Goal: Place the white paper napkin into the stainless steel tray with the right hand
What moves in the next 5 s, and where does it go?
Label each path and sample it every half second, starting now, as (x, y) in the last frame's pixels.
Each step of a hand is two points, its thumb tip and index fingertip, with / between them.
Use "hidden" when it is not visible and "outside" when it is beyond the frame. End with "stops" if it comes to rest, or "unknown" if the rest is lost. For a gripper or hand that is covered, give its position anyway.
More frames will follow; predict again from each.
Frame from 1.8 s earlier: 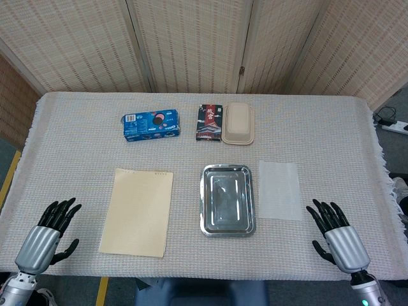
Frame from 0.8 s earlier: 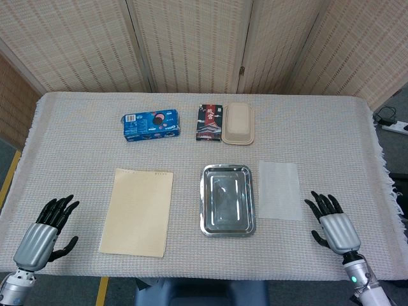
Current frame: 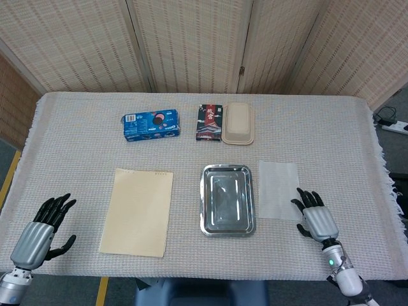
white paper napkin: (279, 191) (280, 191) (279, 195) (279, 195) (277, 189) (266, 183) (244, 172) (227, 188) (220, 196) (221, 200) (223, 201)
left robot hand: (75, 236)/(76, 200) (73, 236)/(73, 200) (73, 236)/(73, 200) (73, 237)/(73, 200) (73, 237)/(73, 201) (71, 236)/(70, 200) (67, 234)/(65, 197) (67, 234)/(66, 197) (68, 235)/(67, 199) (69, 238)/(67, 201) (70, 238)/(68, 201)
right robot hand: (298, 225)/(291, 201) (292, 220)/(288, 206) (295, 220)/(295, 213) (295, 220)/(297, 213) (285, 208)/(288, 204) (270, 195)/(275, 194) (253, 188)/(257, 186) (244, 207)/(247, 204) (233, 221)/(239, 219) (234, 227)/(240, 225) (235, 228)/(242, 226)

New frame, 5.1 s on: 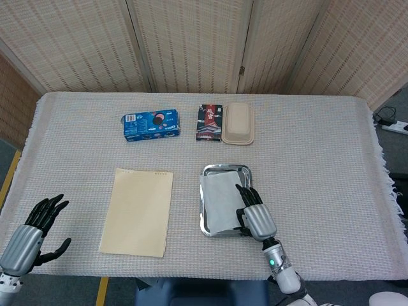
right robot hand: (235, 228)/(242, 226) (238, 230)/(240, 224) (241, 228)/(239, 219) (240, 228)/(236, 202) (240, 229)/(233, 190) (240, 230)/(228, 194) (239, 228)/(227, 193) (237, 230)/(225, 196) (236, 231)/(224, 197) (234, 230)/(222, 195) (233, 226)/(218, 188)

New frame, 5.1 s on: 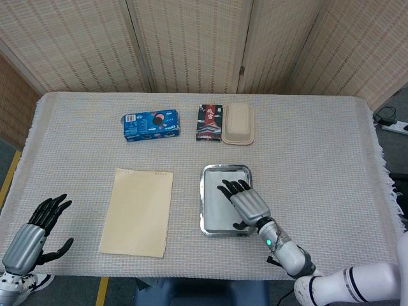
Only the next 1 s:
right robot hand: (233, 224)/(217, 187) (269, 219)/(256, 187) (309, 237)/(306, 200)

